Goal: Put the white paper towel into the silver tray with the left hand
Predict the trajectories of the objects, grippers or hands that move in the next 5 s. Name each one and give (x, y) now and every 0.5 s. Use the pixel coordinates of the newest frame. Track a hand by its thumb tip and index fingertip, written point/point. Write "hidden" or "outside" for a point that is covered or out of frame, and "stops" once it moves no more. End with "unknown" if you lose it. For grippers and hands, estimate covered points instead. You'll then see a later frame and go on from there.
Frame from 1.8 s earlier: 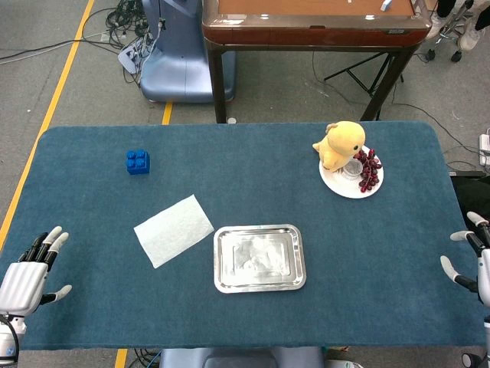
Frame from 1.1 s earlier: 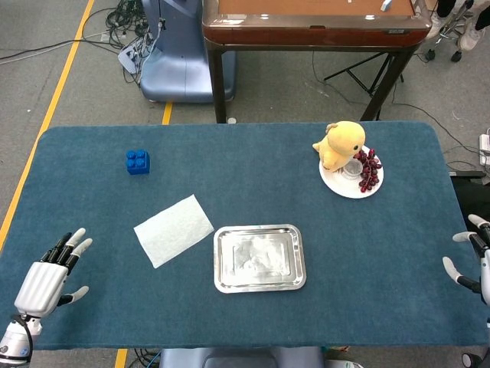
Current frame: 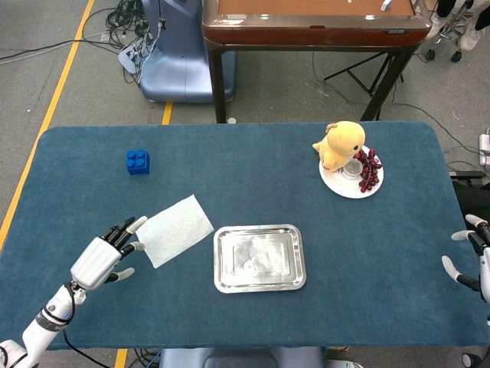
left hand: (133, 270)/(143, 247) (137, 262)/(145, 241) (136, 257)/(142, 239) (137, 256)/(143, 241) (138, 257)/(143, 243) (138, 257)/(143, 244) (141, 258)/(145, 243) (143, 258)/(147, 243) (145, 255)/(147, 243) (146, 252)/(148, 244) (147, 249)/(149, 246)

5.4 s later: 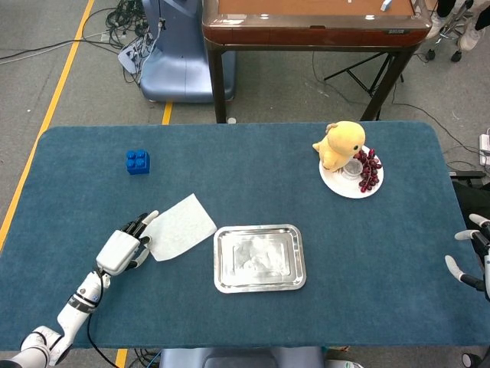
white paper towel: (176, 228) (178, 225) (180, 225) (186, 233) (195, 243) (207, 252) (219, 265) (224, 274) (226, 266) (223, 259) (222, 258)
left hand: (149, 248)/(150, 245) (150, 243)/(152, 240) (152, 243)/(154, 240) (160, 254)/(162, 251) (169, 265)/(172, 262) (180, 273)/(183, 270) (189, 279)/(192, 276) (191, 277)/(194, 274) (192, 264)/(194, 260) (188, 256)/(190, 252) (188, 256)/(190, 253)

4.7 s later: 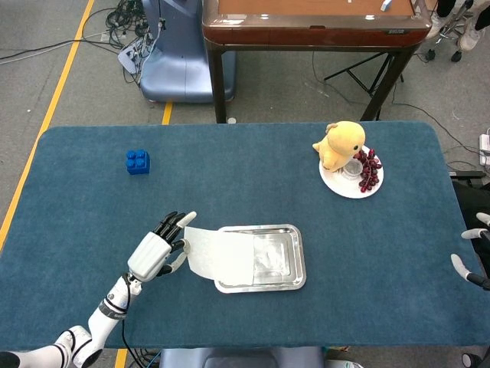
white paper towel: (220, 256) (225, 259) (235, 261) (244, 261) (249, 261) (254, 261) (255, 260) stops
left hand: (185, 253)/(188, 250) (190, 259)/(193, 256) (199, 263)/(202, 260) (208, 265)/(211, 262) (215, 266)/(218, 263) (220, 267)/(223, 264) (221, 266)/(225, 262) (221, 265)/(228, 259) (217, 267)/(233, 246) (195, 260)/(211, 229) (134, 261)/(142, 223)
right hand: (452, 255)/(462, 235) (453, 255)/(463, 235) (454, 255)/(464, 235) (456, 255)/(466, 235) (458, 255)/(468, 235) (460, 255)/(470, 235) (461, 255)/(471, 235) (462, 255)/(473, 235) (463, 255)/(474, 235) (459, 255)/(469, 235) (450, 256)/(460, 236)

